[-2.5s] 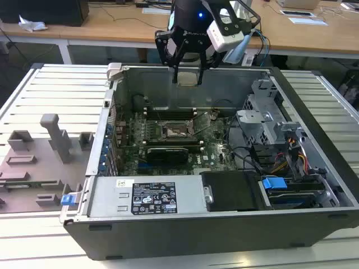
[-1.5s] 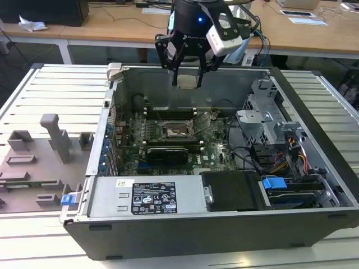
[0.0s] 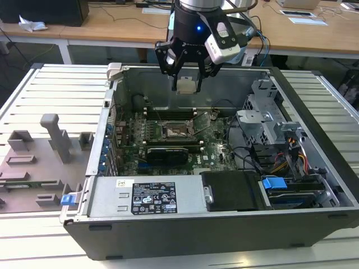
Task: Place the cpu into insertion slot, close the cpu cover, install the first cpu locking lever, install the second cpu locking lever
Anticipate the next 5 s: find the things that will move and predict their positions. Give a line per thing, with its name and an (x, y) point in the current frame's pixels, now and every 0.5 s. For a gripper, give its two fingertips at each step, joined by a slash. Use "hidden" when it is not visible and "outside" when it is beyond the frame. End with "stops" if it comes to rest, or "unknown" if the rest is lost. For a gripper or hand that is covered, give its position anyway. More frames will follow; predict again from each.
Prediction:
square silver CPU chip: (186, 87) (186, 89) (186, 91) (186, 94) (185, 96) (185, 98) (185, 100) (185, 102) (184, 104) (184, 106) (184, 107)
gripper: (196, 90)/(176, 89) (195, 93)/(176, 92) (195, 95)/(176, 94) (195, 97)/(175, 96) (195, 99)/(175, 98) (194, 101)/(175, 100) (194, 103)/(175, 102) (194, 105)/(175, 104) (193, 106)/(175, 106) (193, 108)/(175, 107) (193, 110)/(175, 109)

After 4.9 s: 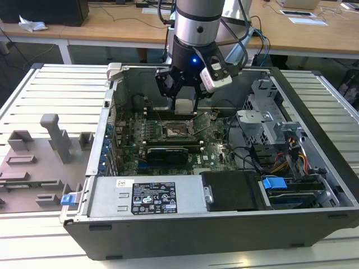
square silver CPU chip: (184, 107) (184, 108) (183, 110) (183, 112) (183, 114) (183, 115) (183, 117) stops
gripper: (193, 109)/(175, 109) (193, 111)/(175, 110) (193, 113)/(174, 112) (192, 114)/(174, 114) (192, 116)/(174, 116) (192, 118)/(174, 118) (191, 120)/(174, 119) stops

